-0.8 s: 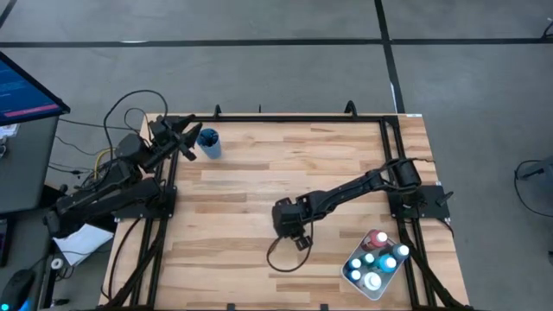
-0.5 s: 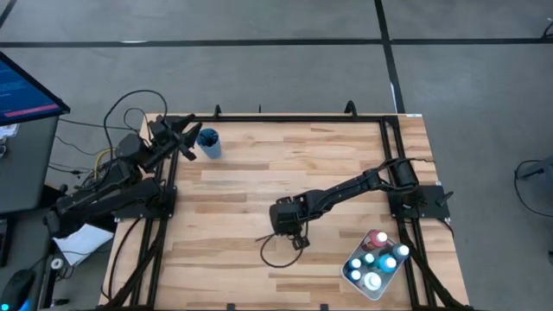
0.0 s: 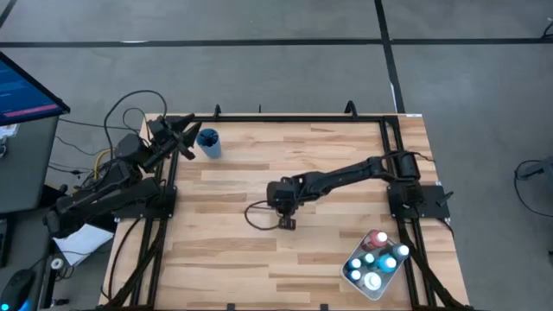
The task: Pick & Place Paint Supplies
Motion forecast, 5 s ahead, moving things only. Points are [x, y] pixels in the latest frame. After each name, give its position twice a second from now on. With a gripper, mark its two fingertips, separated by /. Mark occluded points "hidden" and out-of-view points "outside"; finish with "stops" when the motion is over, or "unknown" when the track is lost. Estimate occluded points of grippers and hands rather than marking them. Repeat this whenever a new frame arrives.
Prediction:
thin paintbrush: [270, 209] [255, 183] [245, 147] [238, 141] [234, 137] [234, 137] [226, 136] [212, 134] [203, 134] stops
robot's left gripper: [196, 115]/[202, 121] [206, 124]/[209, 131] [209, 125]/[211, 133] [224, 124]/[225, 133] [227, 121]/[227, 129] [230, 122]/[230, 125] [229, 123]/[229, 123] [209, 114]/[209, 114] [209, 119]/[211, 120] [204, 113]/[212, 118] [195, 111]/[195, 111]
robot's right gripper: [279, 212]/[279, 212] [264, 188]/[264, 188] [254, 157]/[254, 157] [249, 152]/[249, 152] [249, 153]/[249, 153] [249, 155]/[249, 155] [263, 135]/[264, 133] [290, 109]/[293, 105] [292, 105]/[295, 102] [317, 93]/[324, 83] [364, 112]/[364, 111]

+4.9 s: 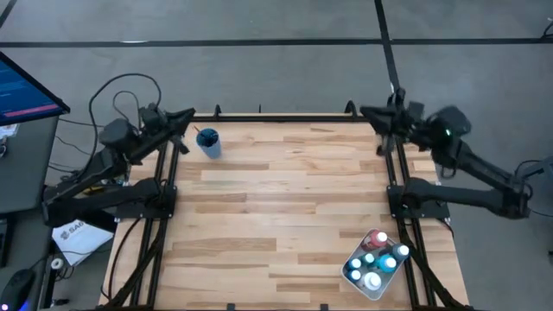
robot's left gripper: [196, 109]/[196, 109] [195, 118]/[195, 118] [197, 131]/[197, 131] [203, 140]/[203, 140] [207, 144]/[207, 144] [209, 147]/[209, 147] [214, 155]/[214, 155] stops
robot's right gripper: [358, 106]/[358, 105] [373, 127]/[373, 127] [373, 136]/[373, 136] [365, 143]/[365, 143] [365, 139]/[365, 139] [358, 142]/[358, 142] stops

